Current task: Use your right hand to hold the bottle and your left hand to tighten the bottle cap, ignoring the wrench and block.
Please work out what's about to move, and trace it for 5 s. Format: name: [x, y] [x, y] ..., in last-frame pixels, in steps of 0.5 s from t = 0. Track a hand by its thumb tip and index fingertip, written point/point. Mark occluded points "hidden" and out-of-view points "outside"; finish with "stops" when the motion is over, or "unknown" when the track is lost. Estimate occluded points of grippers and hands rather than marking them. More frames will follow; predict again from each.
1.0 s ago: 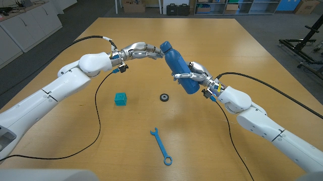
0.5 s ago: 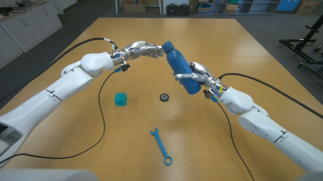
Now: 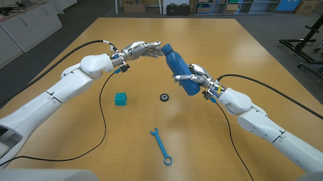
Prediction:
left robot hand: [160, 43]/[163, 51] [160, 40]/[163, 49] [161, 48]/[163, 49] [165, 51]/[165, 48] [167, 50]/[166, 47] [167, 53]/[165, 49] [164, 50]/[165, 49] [163, 45]/[165, 50] [163, 46]/[165, 50] [163, 48]/[165, 50] [163, 49]/[165, 50]

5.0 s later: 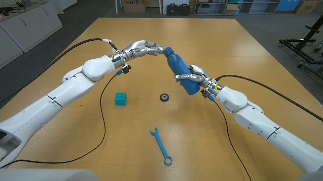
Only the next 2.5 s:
left robot hand: [163, 49]/[165, 50] [164, 50]/[165, 49] [165, 49]/[165, 50] [157, 49]/[159, 51] [149, 50]/[152, 51] [142, 51]/[146, 52]

